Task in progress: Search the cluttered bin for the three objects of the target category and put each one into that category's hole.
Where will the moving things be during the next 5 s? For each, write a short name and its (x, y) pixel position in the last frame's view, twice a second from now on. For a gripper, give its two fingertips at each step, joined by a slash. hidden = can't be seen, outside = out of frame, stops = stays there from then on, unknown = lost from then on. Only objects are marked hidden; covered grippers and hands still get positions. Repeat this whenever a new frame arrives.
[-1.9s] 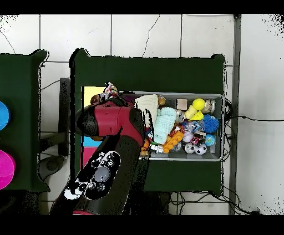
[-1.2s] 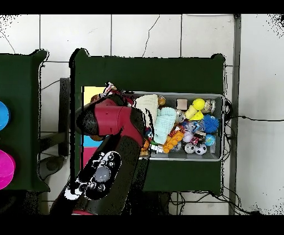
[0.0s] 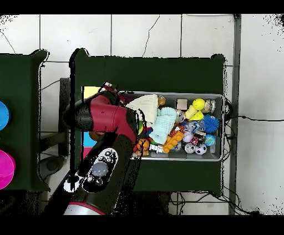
multicolored rope toy: (108, 90) (108, 91) (109, 93) (105, 93) (100, 95) (98, 97) (96, 100) stops
gripper: (118, 86)/(126, 92) (119, 93)/(126, 98) (118, 101)/(124, 107) (115, 97)/(121, 103) (111, 94)/(118, 101) (107, 95)/(114, 101) (100, 98)/(107, 104) (98, 102)/(106, 108) (98, 102)/(106, 108) (99, 103)/(106, 109) (104, 104)/(111, 110)

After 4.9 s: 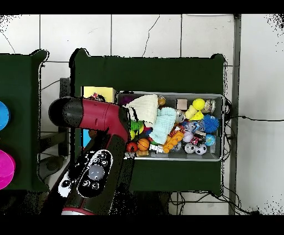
gripper: (103, 104)/(110, 110) (107, 103)/(114, 109) (108, 102)/(115, 108) (109, 102)/(114, 106) (115, 100)/(115, 100) (114, 98)/(114, 98) (109, 98)/(109, 98) (103, 97)/(103, 97) (99, 98)/(99, 98) stops

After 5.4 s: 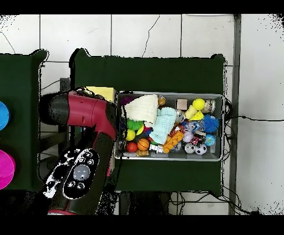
cream cloth: (143, 109) (143, 109) (143, 109) (143, 109) (143, 109) (143, 109) (143, 109) (144, 109) (146, 109) (146, 109) (149, 109)
gripper: (97, 96)/(97, 96) (104, 91)/(104, 91) (121, 92)/(121, 92) (138, 90)/(140, 92) (146, 91)/(154, 98) (145, 96)/(152, 101) (143, 103)/(148, 107) (144, 110)/(144, 110) (144, 109)/(148, 111) (143, 106)/(150, 111) (146, 110)/(153, 115)

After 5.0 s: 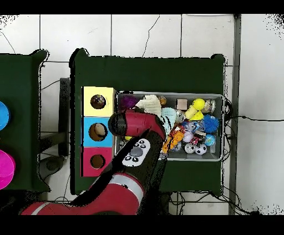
cream cloth: (149, 109) (150, 109) (151, 109) (164, 101) (174, 99) (179, 100) (180, 103) (174, 109) (170, 112) (168, 114) (168, 114)
gripper: (146, 110)/(153, 115) (151, 109)/(151, 109) (155, 109)/(155, 109) (162, 103)/(162, 103) (176, 101)/(176, 101) (181, 101)/(181, 101) (182, 104)/(182, 104) (180, 112)/(180, 112) (165, 115)/(169, 118) (157, 112)/(163, 119) (153, 107)/(159, 113)

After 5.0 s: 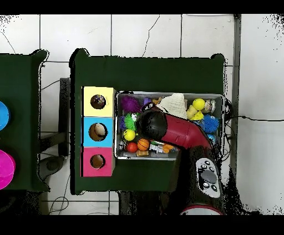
cream cloth: (168, 114) (168, 114) (167, 114) (167, 114) (168, 113) (170, 110) stops
gripper: (151, 106)/(157, 113) (125, 109)/(132, 115) (126, 124)/(134, 128) (142, 127)/(148, 131) (154, 123)/(160, 127) (156, 120)/(164, 124) (160, 113)/(168, 118) (176, 107)/(184, 112) (170, 107)/(178, 112) (154, 103)/(163, 108) (157, 105)/(165, 110)

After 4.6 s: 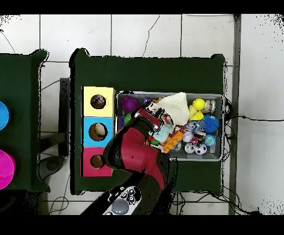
cream cloth: (170, 108) (170, 108) (170, 108) (170, 108) (170, 108) (170, 108) (171, 109) (171, 109) (170, 108) (166, 105) (164, 105)
multicolored rope toy: (163, 117) (163, 117) (163, 117) (162, 117) (162, 117) (162, 117) (161, 119) (159, 119) (156, 117) (154, 111) (145, 109)
gripper: (154, 103)/(163, 108) (157, 105)/(165, 110) (163, 108)/(171, 113) (161, 109)/(168, 114) (157, 106)/(164, 112) (158, 108)/(165, 114) (161, 117)/(165, 121) (163, 120)/(163, 120) (159, 116)/(159, 116) (156, 111)/(156, 111) (144, 110)/(144, 110)

